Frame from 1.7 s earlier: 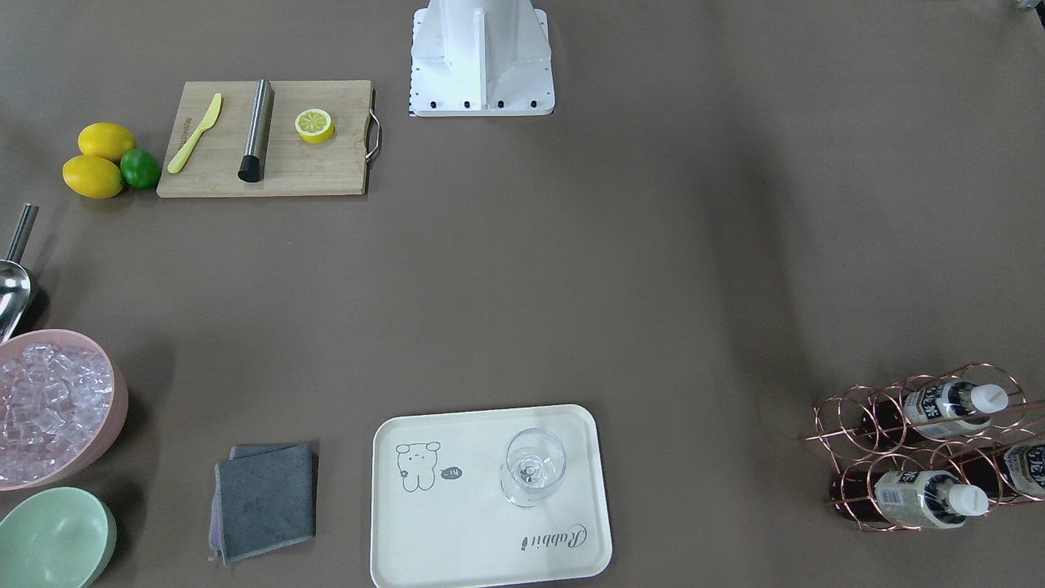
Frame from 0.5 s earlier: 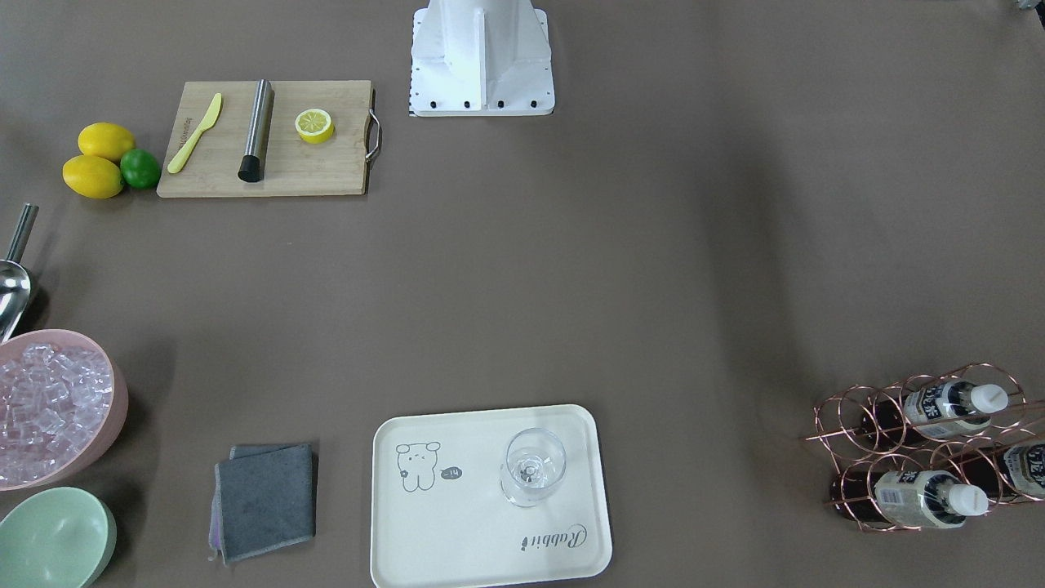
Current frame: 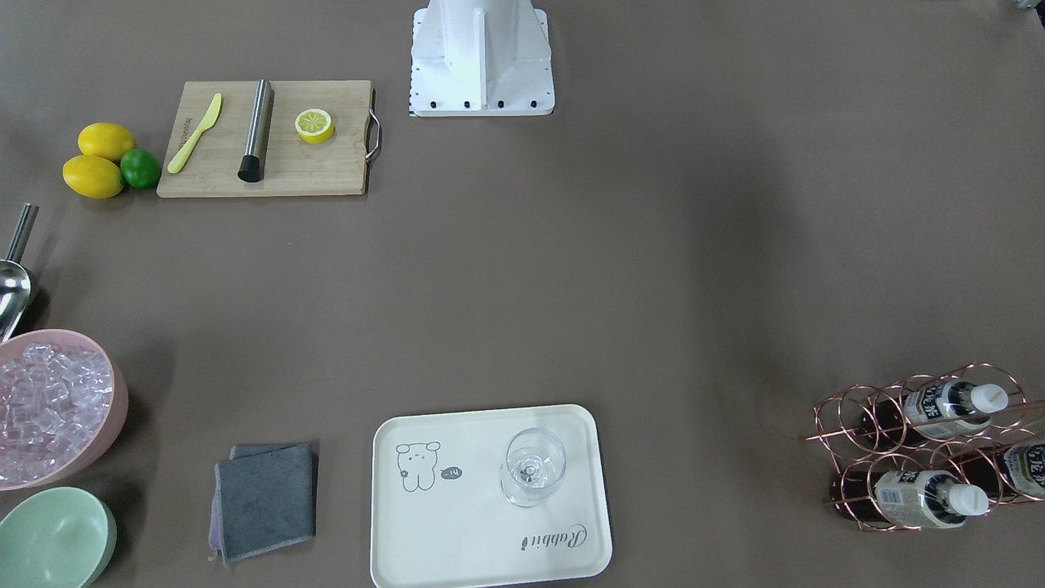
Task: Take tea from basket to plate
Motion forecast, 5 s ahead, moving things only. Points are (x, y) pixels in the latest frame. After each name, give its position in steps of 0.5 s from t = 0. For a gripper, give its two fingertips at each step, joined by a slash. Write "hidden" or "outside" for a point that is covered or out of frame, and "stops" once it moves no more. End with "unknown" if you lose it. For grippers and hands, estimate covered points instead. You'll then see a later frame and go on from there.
copper wire basket: (934, 448) (934, 448) (934, 448) (934, 448) (935, 429) (936, 404) (925, 360) (881, 278) (781, 228) (673, 217) (603, 205)
tea bottle with white cap: (908, 497) (908, 497) (908, 497) (908, 497) (915, 482) (924, 464) (916, 420) (858, 329) (735, 268) (627, 251) (555, 237)
tea bottle with white cap: (931, 412) (931, 412) (931, 412) (931, 412) (934, 393) (939, 369) (928, 323) (878, 235) (780, 186) (678, 178) (606, 169)
tea bottle with white cap: (1019, 470) (1019, 470) (1019, 470) (1019, 470) (1023, 448) (1027, 419) (1022, 368) (986, 285) (879, 248) (760, 243) (684, 231)
robot's left gripper: outside outside outside outside outside outside outside outside (906, 134)/(894, 116) (773, 122)/(766, 104) (671, 109)/(666, 92)

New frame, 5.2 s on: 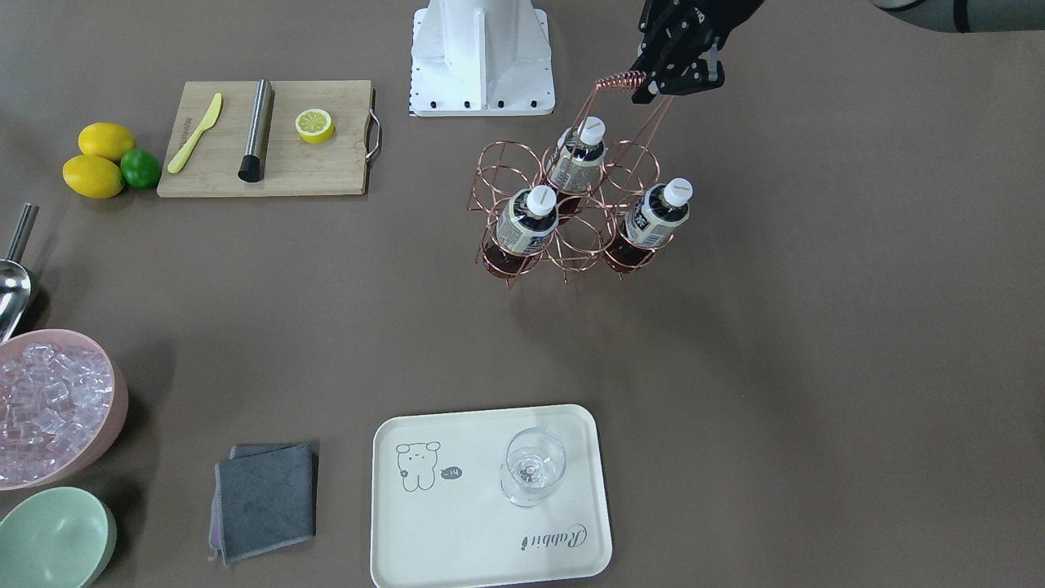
copper wire basket: (570, 199) (524, 191) (483, 186) (477, 198) stops
tea bottle with white cap: (521, 230) (477, 227) (438, 225) (430, 235) (424, 241) (422, 231) stops
tea bottle with white cap: (573, 165) (524, 160) (479, 156) (471, 167) (465, 174) stops
tea bottle with white cap: (648, 225) (601, 209) (559, 196) (552, 205) (546, 210) (543, 202) stops
robot's left gripper: (636, 107)/(630, 90) (575, 89)/(568, 72) (501, 97)/(495, 80) (472, 105)/(466, 89) (470, 120)/(465, 104) (467, 129)/(462, 113) (466, 126)/(461, 110) stops
robot's right gripper: outside outside outside outside outside (104, 236)/(58, 204) (267, 245)/(217, 207) (363, 211)/(315, 170) (402, 185)/(354, 151) (411, 200)/(366, 164) (429, 224)/(390, 189)

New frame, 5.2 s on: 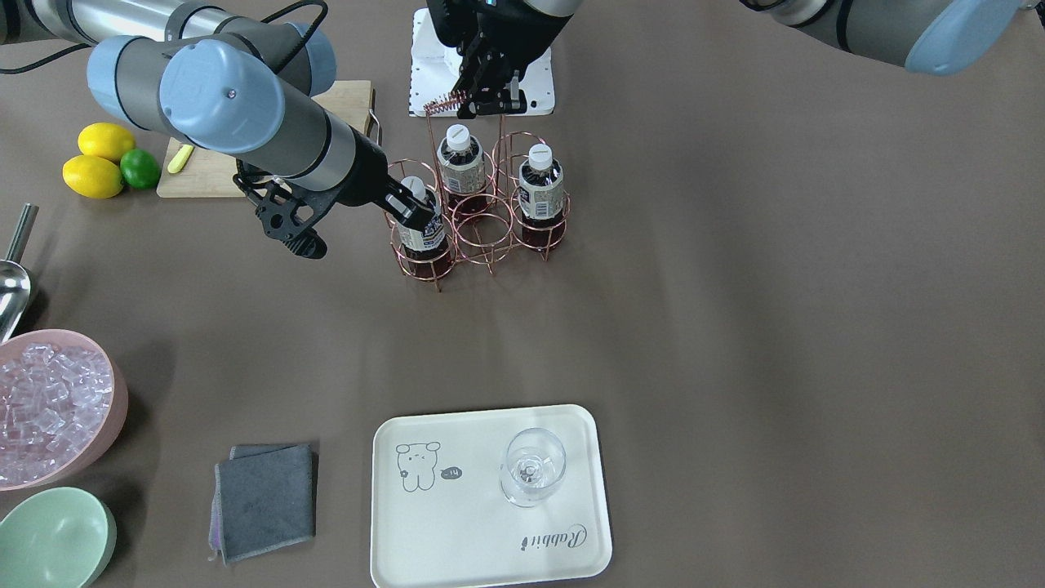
copper wire basket: (475, 201) (471, 201) (466, 201) (446, 193) (518, 211) (618, 237) (717, 263) (799, 295) (868, 327) (902, 362) (933, 395)
tea bottle with white cap: (421, 227) (404, 237) (386, 247) (385, 352) (400, 401) (419, 429) (438, 457) (432, 461) stops
tea bottle with white cap: (462, 170) (460, 171) (458, 171) (445, 166) (520, 183) (620, 205) (719, 228) (806, 257) (879, 289) (913, 325) (942, 361)
tea bottle with white cap: (539, 196) (537, 200) (534, 204) (526, 209) (602, 232) (703, 260) (804, 288) (892, 320) (966, 353) (1000, 382) (1031, 411)
robot's left gripper: (461, 122)/(456, 105) (461, 121)/(456, 105) (460, 118)/(455, 101) (466, 96)/(460, 79) (525, 105)/(518, 87) (679, 134)/(670, 115) (837, 174)/(829, 156) (975, 217)/(964, 199) outside outside outside
robot's right gripper: (432, 219)/(402, 192) (410, 199)/(394, 184) (362, 209)/(346, 191) (355, 328)/(334, 312) (385, 424)/(360, 415) (409, 445)/(383, 444) (425, 441)/(398, 441) (416, 443)/(388, 445) (407, 443)/(378, 447) (405, 442)/(376, 446) (424, 434)/(365, 445)

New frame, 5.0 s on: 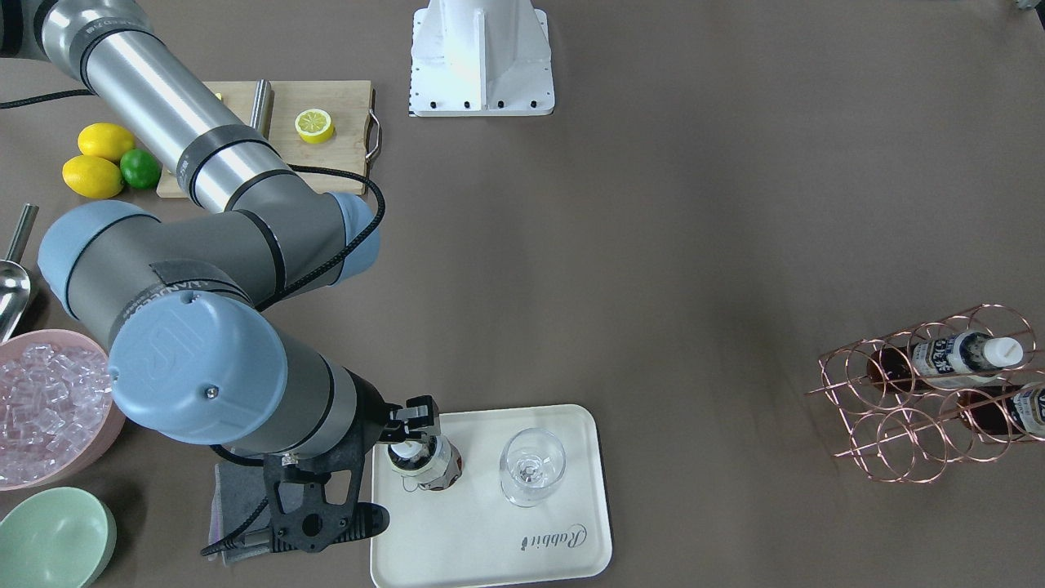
copper wire basket: (934, 394) (919, 417) (904, 441) (893, 457) stops
tea bottle with white cap: (944, 359) (924, 379) (904, 398) (890, 413) (892, 416) stops
tea bottle with white cap: (1032, 410) (1014, 431) (997, 453) (986, 468) (989, 473) stops
robot's right gripper: (421, 436)/(368, 445) (372, 379)/(292, 392) (191, 297)/(113, 311) outside outside outside outside outside outside outside outside

